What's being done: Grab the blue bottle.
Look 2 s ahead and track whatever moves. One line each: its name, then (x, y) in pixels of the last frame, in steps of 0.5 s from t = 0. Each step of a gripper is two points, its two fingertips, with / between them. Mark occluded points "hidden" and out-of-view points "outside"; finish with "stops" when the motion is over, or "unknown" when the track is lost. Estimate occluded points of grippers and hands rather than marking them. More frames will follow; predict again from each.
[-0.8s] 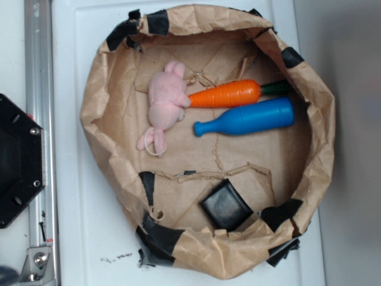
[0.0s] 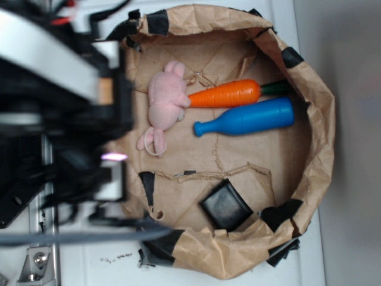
black robot gripper: (108, 55)/(111, 181) (239, 60)/(236, 165) (286, 97)/(277, 182) (276, 118)/(270, 169) (271, 131)/(265, 162)

